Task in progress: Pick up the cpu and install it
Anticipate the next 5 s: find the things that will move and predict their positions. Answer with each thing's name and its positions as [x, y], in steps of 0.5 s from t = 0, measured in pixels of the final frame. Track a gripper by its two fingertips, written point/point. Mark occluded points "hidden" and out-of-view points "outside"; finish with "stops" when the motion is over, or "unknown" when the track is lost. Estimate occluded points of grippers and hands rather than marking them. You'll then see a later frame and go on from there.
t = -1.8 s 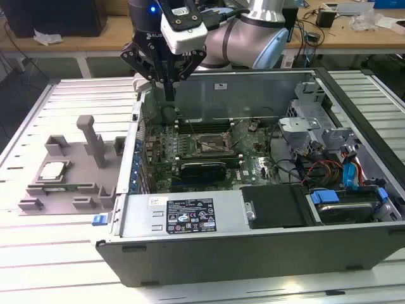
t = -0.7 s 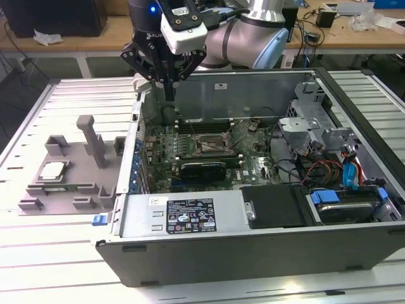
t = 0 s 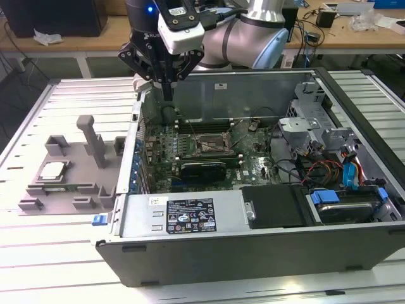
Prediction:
gripper: [170, 103]/[169, 103] [164, 103]/[164, 103] [160, 103]/[160, 103] [155, 103]/[154, 103] [150, 103]/[150, 103] [145, 104]/[144, 104] [140, 104]/[139, 104] [134, 104]/[134, 104] [129, 104]/[129, 104] [125, 104]/[124, 104] [117, 104]/[117, 104]

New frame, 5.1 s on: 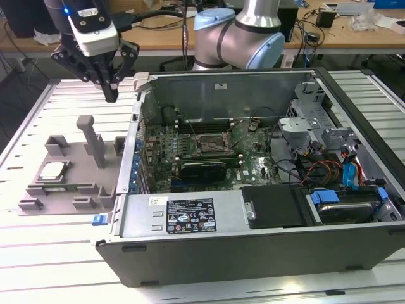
gripper: [115, 104]/[115, 104] [110, 104]/[110, 104] [106, 104]/[105, 104] [101, 103]/[100, 103] [96, 103]/[96, 103] [92, 103]/[91, 103] [86, 103]/[86, 103] [80, 104]/[80, 104] [75, 105]/[74, 105] [66, 108]/[66, 108] [57, 112]/[57, 112]

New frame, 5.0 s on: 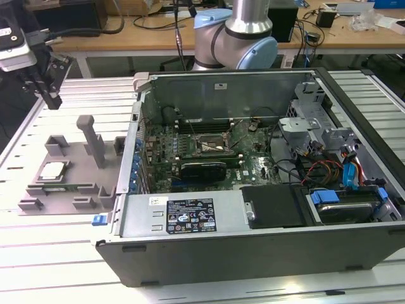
gripper: [57, 112]/[57, 112] [48, 116]/[48, 116] [48, 120]/[48, 120] [47, 124]/[47, 124] [48, 129]/[48, 129] [48, 129]/[48, 129] [48, 129]/[48, 129] [48, 130]/[48, 130] [48, 131]/[48, 131] [48, 134]/[48, 134] [46, 138]/[46, 138]

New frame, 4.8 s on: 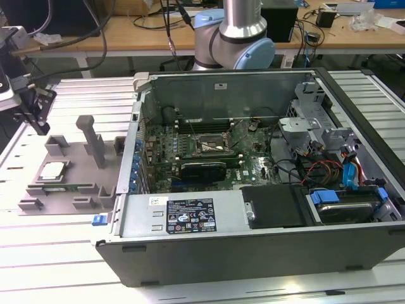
gripper: [47, 136]/[47, 136] [45, 139]/[45, 139] [43, 142]/[43, 142] [43, 145]/[42, 145] [44, 150]/[44, 150] [46, 155]/[46, 155] [48, 159]/[47, 159] [49, 162]/[49, 162] [51, 165]/[51, 165] [53, 168]/[53, 168] [53, 171]/[53, 171]

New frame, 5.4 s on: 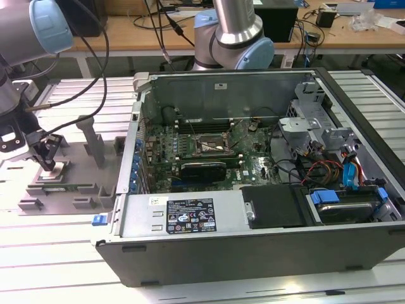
gripper: [53, 171]/[53, 171] [54, 171]/[52, 171] [59, 171]/[47, 171] [63, 169]/[41, 171] [65, 171]/[41, 172] [67, 172]/[42, 174] [67, 172]/[43, 174] stops

